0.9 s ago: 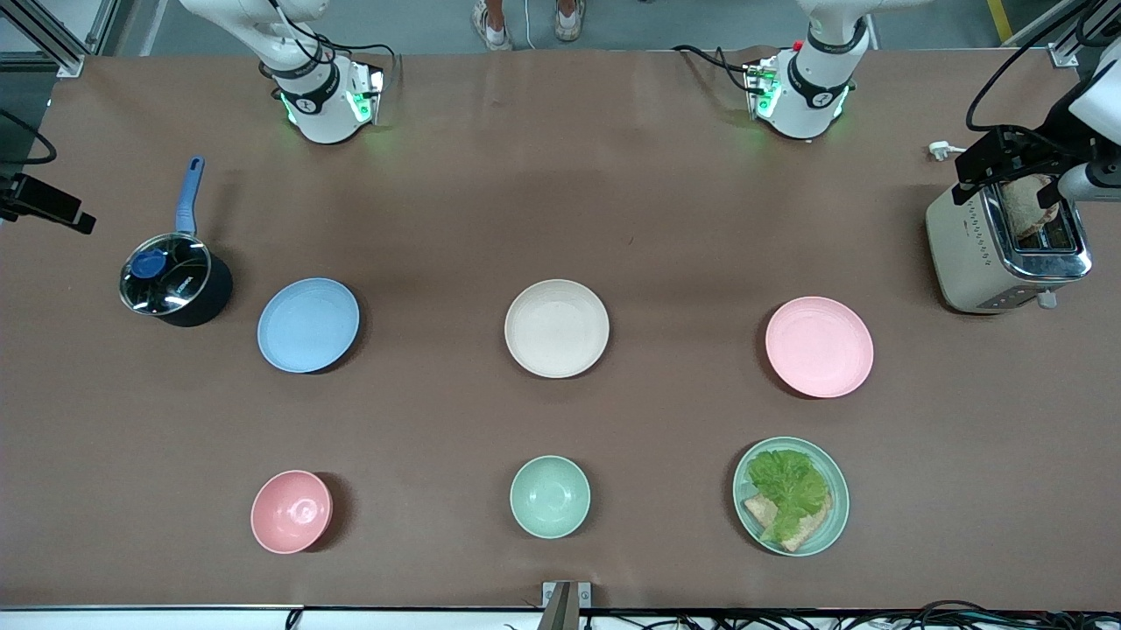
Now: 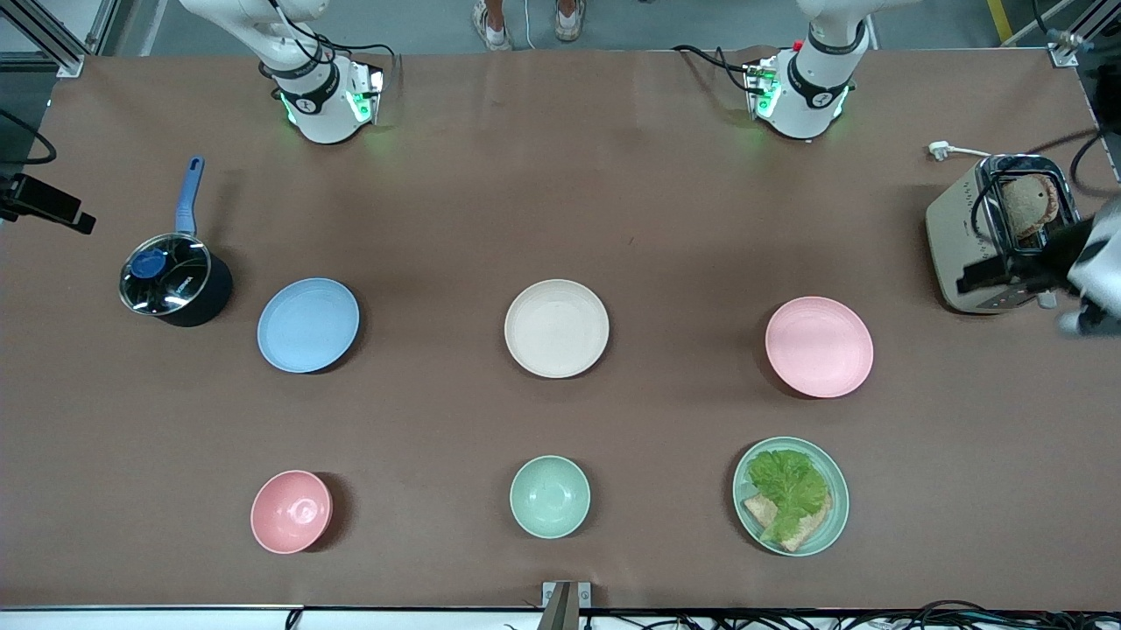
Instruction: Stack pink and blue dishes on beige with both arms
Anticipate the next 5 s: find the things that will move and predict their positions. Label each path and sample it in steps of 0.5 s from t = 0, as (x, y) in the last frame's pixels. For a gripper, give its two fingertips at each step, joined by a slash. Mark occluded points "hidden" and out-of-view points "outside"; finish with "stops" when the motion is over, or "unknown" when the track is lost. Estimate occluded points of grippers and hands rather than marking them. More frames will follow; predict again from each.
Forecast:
pink plate: (820, 347) (820, 347) (820, 347) (819, 348) (783, 353) (684, 344) (607, 331) (567, 327) (557, 327) stops
blue plate: (308, 326) (308, 326) (308, 326) (308, 326) (308, 326) (308, 326) (308, 326) (306, 327) (335, 330) (420, 328) (518, 320)
robot's left gripper: (960, 286)/(1023, 285) (897, 343)/(948, 342) (868, 354)/(910, 355) (856, 356)/(879, 357) (849, 363)/(852, 363) (744, 352)/(746, 352) (645, 319)/(648, 319) (607, 320)/(609, 319) (595, 329)/(620, 327) (715, 377)/(772, 367) (823, 344)/(893, 335)
robot's right gripper: (22, 215)/(90, 226) (71, 242)/(132, 250) (172, 299)/(219, 300) (210, 316)/(248, 311) (243, 338)/(276, 326) (256, 338)/(278, 330) (260, 340)/(274, 334) (266, 335)/(267, 335) (271, 337)/(273, 337) (369, 334)/(370, 334) (488, 301)/(491, 301)

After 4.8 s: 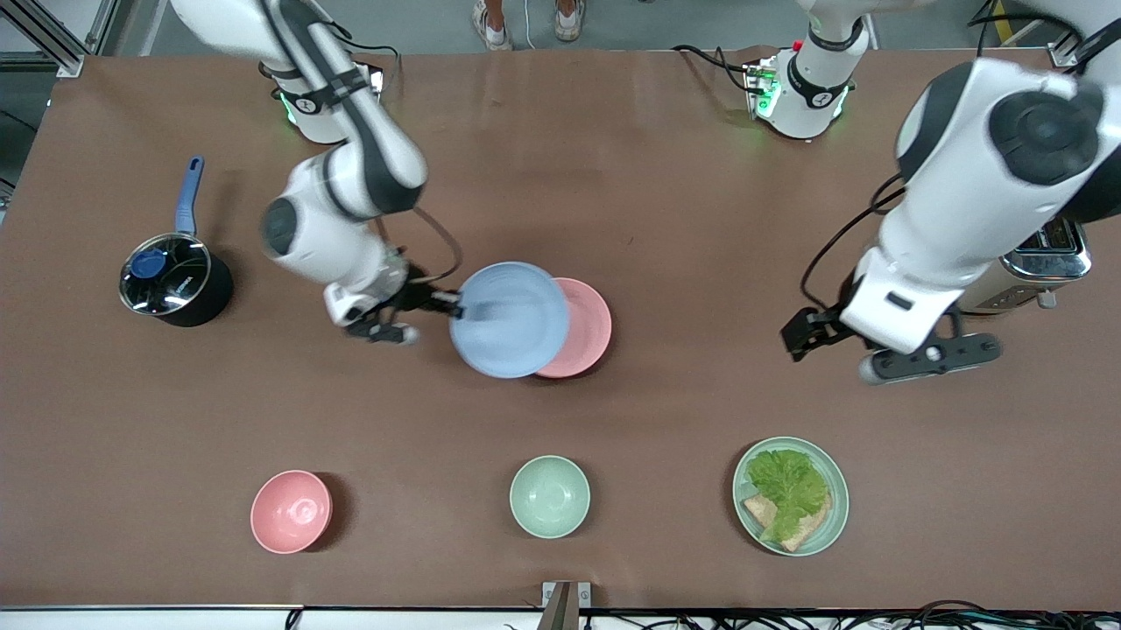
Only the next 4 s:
blue plate: (510, 320) (532, 318) (552, 317) stops
robot's left gripper: (793, 356)/(859, 344) (874, 288)/(950, 286) (928, 195)/(1006, 196) (915, 180)/(991, 180) (945, 186)/(1021, 182) (954, 187)/(1029, 182) (959, 191)/(1034, 186) stops
robot's right gripper: (455, 314)/(458, 314) (500, 302)/(502, 302) (505, 307)/(508, 307) (501, 308)/(516, 310) (449, 327)/(489, 333) (312, 305)/(362, 311) (159, 279)/(215, 295) (69, 235)/(132, 250) (20, 220)/(91, 230)

